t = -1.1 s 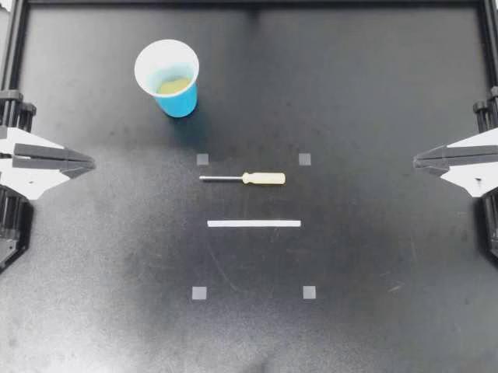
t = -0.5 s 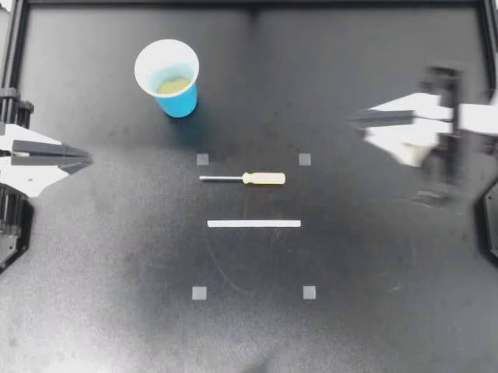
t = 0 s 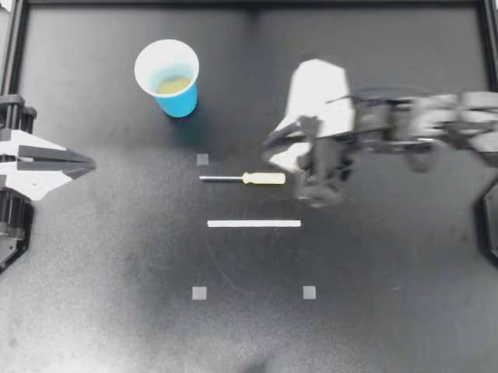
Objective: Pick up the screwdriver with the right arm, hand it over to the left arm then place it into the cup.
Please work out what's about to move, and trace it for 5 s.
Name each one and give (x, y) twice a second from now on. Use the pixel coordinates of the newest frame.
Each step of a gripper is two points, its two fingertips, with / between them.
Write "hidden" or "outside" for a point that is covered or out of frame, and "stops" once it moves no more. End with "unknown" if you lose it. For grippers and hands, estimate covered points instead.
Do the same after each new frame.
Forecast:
yellow-handled screwdriver: (244, 179) (244, 179) (244, 179) (244, 179) (241, 177) (233, 168) (222, 163) (207, 161) (203, 161) (201, 158) (198, 154)
robot's left gripper: (83, 161)/(83, 168) (85, 165)/(84, 171) (84, 166)/(83, 172) (84, 167)/(83, 173) (84, 167)/(84, 174) (109, 150)/(107, 192) (143, 134)/(145, 186) (177, 133)/(179, 183) (186, 139)/(188, 175) (188, 156)/(188, 159) (187, 155)/(187, 159)
robot's right gripper: (267, 161)/(272, 137) (247, 186)/(252, 147) (249, 194)/(253, 156) (252, 192)/(254, 165) (252, 181)/(252, 175) (244, 171)/(245, 164) (244, 168)/(245, 161) (221, 172)/(222, 164) (218, 173)/(218, 165) (217, 174)/(218, 166) (216, 193)/(221, 137)

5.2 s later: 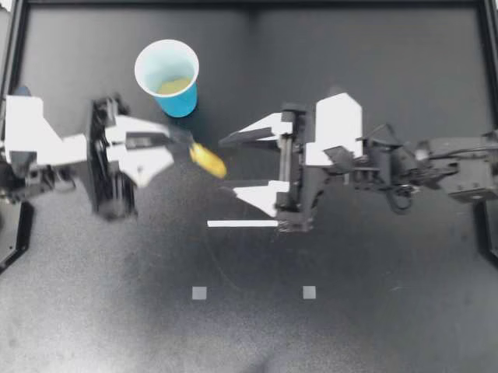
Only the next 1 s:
yellow-handled screwdriver: (197, 152) (148, 52) (153, 52)
robot's left gripper: (177, 133)/(177, 136) (131, 39)/(133, 42) (143, 41)/(147, 46)
robot's right gripper: (227, 189)/(233, 135) (252, 180)/(258, 124) (252, 180)/(258, 124)

